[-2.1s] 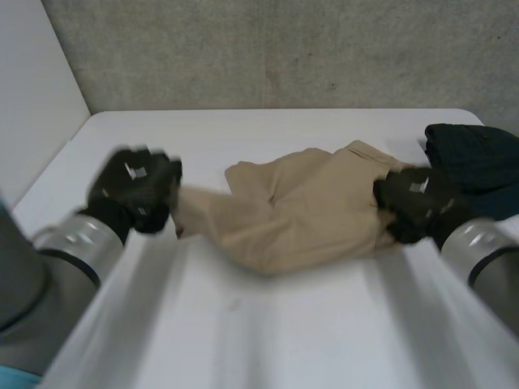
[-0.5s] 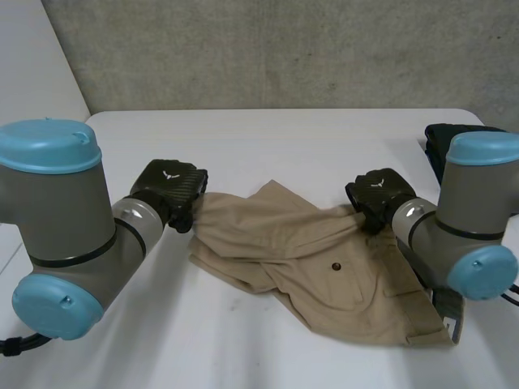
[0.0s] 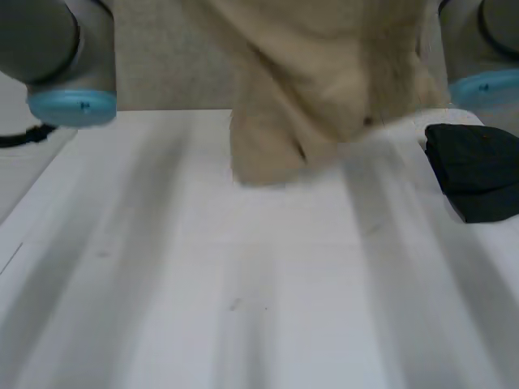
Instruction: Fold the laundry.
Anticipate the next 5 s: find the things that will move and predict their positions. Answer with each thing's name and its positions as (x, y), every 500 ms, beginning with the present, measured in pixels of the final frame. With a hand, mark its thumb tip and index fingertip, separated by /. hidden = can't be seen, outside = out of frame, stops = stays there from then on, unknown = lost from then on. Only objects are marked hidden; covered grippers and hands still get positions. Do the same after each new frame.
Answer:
khaki shorts: (312, 61) (264, 147) (266, 237) (268, 271) stops
left robot hand: outside (168, 153)/(174, 131) (164, 312)/(179, 292) (152, 277)/(195, 206) (220, 219)/(258, 169) (203, 220)/(225, 189) (184, 226)/(209, 185) (205, 208)/(227, 166) (204, 210)/(223, 175) (203, 212)/(219, 184) (190, 220)/(206, 191)
right robot hand: outside (338, 154)/(320, 129) (359, 290)/(332, 266) (378, 345)/(341, 314) (375, 345)/(335, 313) (374, 346)/(335, 313) stops

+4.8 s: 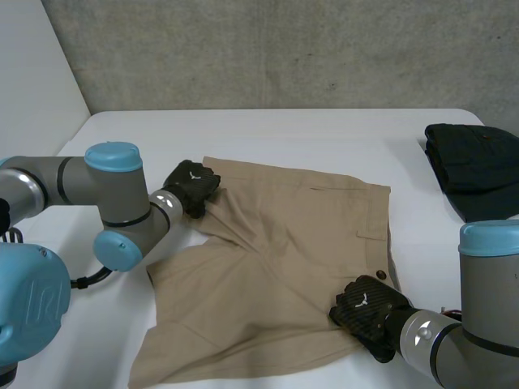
khaki shorts: (265, 271) (264, 271) (263, 270) (263, 269) (264, 266) (271, 262) (283, 260) (295, 250) (308, 227) (298, 225) (296, 226)
left robot hand: (202, 213)/(217, 190) (172, 231)/(191, 192) (146, 256)/(168, 201) (164, 338)/(184, 295) (175, 373)/(196, 330) (177, 345)/(201, 294) (183, 305)/(210, 256) (202, 247)/(228, 198) (242, 162)/(259, 109) (194, 240)/(213, 183) (178, 245)/(194, 207)
right robot hand: (373, 350)/(333, 317) (372, 347)/(334, 313) (369, 341)/(335, 307) (365, 327)/(336, 293) (363, 320)/(337, 286) (375, 310)/(348, 277) (395, 298)/(366, 265) (404, 261)/(378, 221) (397, 190)/(381, 128) (391, 289)/(368, 217) (396, 285)/(379, 228)

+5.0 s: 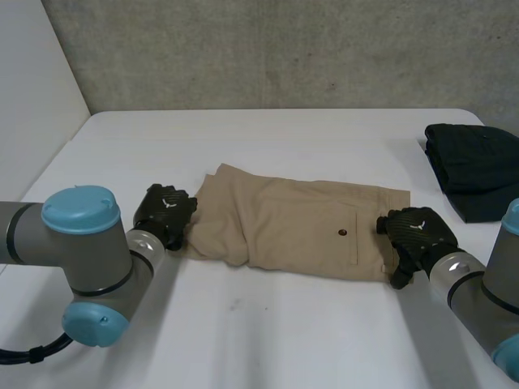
khaki shorts: (296, 226) (292, 224) (347, 240) (328, 241) (309, 243) (301, 243) (299, 242) (297, 241) (302, 236) (322, 220) (322, 218)
left robot hand: (178, 245)/(194, 207) (161, 248)/(178, 194) (148, 233)/(166, 160) (202, 250)/(219, 181) (257, 267)/(271, 202) (274, 264)/(294, 195) (265, 247)/(298, 170) (256, 230)/(302, 144) (254, 228)/(303, 140) (253, 227)/(301, 139) (255, 230)/(302, 143)
right robot hand: (396, 285)/(379, 228) (394, 268)/(384, 240) (465, 229)/(444, 203) (415, 245)/(396, 205) (364, 261)/(348, 207) (338, 272)/(321, 211) (328, 280)/(310, 216) (318, 288)/(298, 221) (324, 272)/(305, 218) (366, 242)/(342, 199) (364, 259)/(339, 208)

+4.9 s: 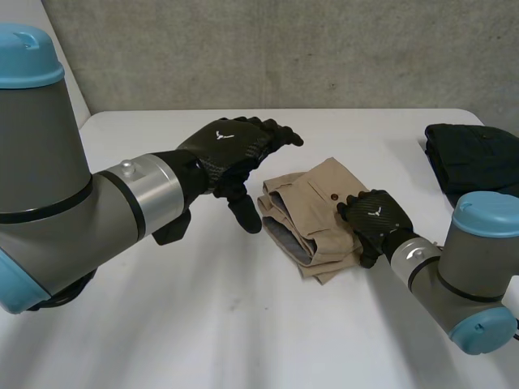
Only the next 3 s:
khaki shorts: (322, 220) (322, 212) (323, 203) (378, 127) (445, 120) (476, 147) (478, 151)
left robot hand: (255, 230)/(302, 143) (255, 229)/(301, 143) (255, 229)/(300, 143) (256, 228)/(301, 141) (261, 232)/(308, 144) (264, 229)/(312, 138) (264, 220)/(313, 126)
right robot hand: (365, 264)/(340, 211) (358, 239)/(337, 195) (352, 214)/(333, 180) (406, 130)/(395, 93) (476, 127)/(465, 95) (486, 140)/(472, 91) (458, 117)/(444, 41)

